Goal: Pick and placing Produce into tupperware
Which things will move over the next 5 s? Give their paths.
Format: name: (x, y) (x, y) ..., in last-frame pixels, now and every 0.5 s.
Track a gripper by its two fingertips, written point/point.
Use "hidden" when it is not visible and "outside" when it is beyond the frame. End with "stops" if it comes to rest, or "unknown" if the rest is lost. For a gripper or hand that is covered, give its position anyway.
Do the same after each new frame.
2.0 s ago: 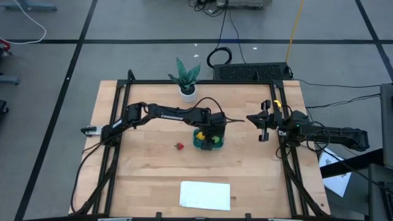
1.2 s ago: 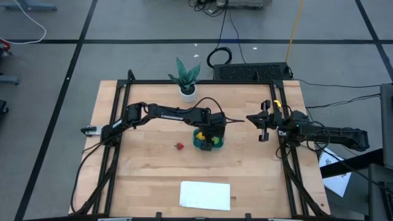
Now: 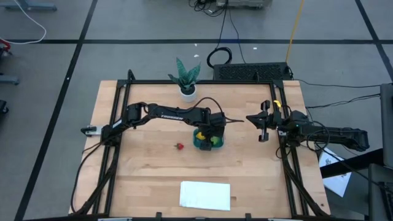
robot's left gripper: (215, 134)/(213, 145) (217, 131)/(215, 143) (218, 130)/(215, 142) (217, 136)/(217, 137) (211, 136)/(211, 137) (210, 133)/(210, 133) (196, 114)/(196, 114) (174, 108)/(174, 108) (167, 112)/(167, 112) (166, 113)/(166, 113) (166, 116)/(166, 116)

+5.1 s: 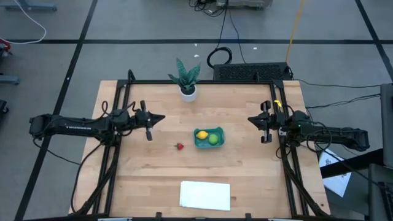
robot's left gripper: (165, 116)/(166, 117) (166, 120)/(166, 120) (171, 119)/(171, 120) (175, 127)/(175, 129) (178, 135)/(177, 145) (180, 139)/(179, 151) (180, 140)/(180, 152) (181, 140)/(181, 152) (181, 142)/(181, 149) (181, 143)/(180, 149) (182, 140)/(181, 146)

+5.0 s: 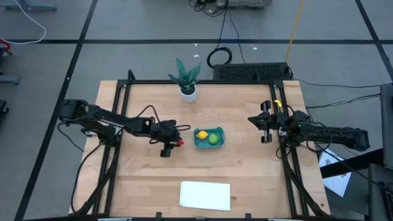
red strawberry: (180, 142) (177, 130) (170, 127) (164, 125) (172, 122) (184, 120) (202, 121) (207, 128) (212, 128) (204, 130) (207, 134)
robot's left gripper: (182, 140)/(181, 146) (179, 127)/(178, 134) (173, 122)/(172, 128) (168, 121)/(167, 128) (169, 117)/(168, 123) (188, 117)/(186, 124) (206, 119)/(204, 125) (209, 127)/(208, 132) (215, 127)/(213, 132) (206, 129)/(204, 133) (208, 134)/(206, 138)

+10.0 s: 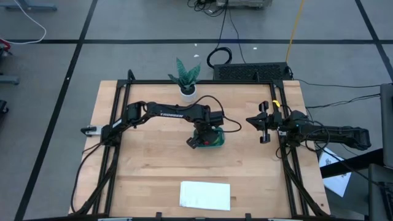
green lime: (214, 138) (214, 138) (214, 138) (213, 138) (213, 136) (213, 134) (211, 130) (209, 126) stops
teal tupperware container: (209, 138) (209, 138) (209, 138) (208, 137) (208, 137) (207, 135) (206, 132) (204, 128) stops
robot's left gripper: (208, 140)/(204, 144) (207, 139)/(203, 143) (206, 139)/(201, 143) (205, 140)/(201, 144) (205, 141)/(201, 144) (206, 139)/(199, 145) (205, 134)/(199, 140) (206, 131)/(200, 137) (208, 130)/(201, 137) (209, 123)/(203, 131) (199, 136)/(198, 136)

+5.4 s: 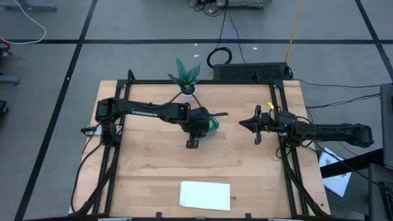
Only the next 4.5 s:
robot's left gripper: (203, 136)/(203, 136) (197, 138)/(197, 138) (189, 138)/(189, 138) (189, 134)/(189, 134) (190, 128)/(190, 128) (189, 124)/(189, 124) (192, 128)/(192, 128) (191, 130)/(191, 130) (192, 128)/(192, 128) (192, 125)/(192, 125)
robot's right gripper: (240, 122)/(240, 122) (237, 123)/(237, 123) (236, 123)/(236, 123) (236, 123)/(236, 123) (236, 123)/(236, 123) (236, 122)/(236, 122) (233, 115)/(233, 115) (223, 113)/(223, 113) (219, 115)/(219, 115) (217, 121)/(217, 121)

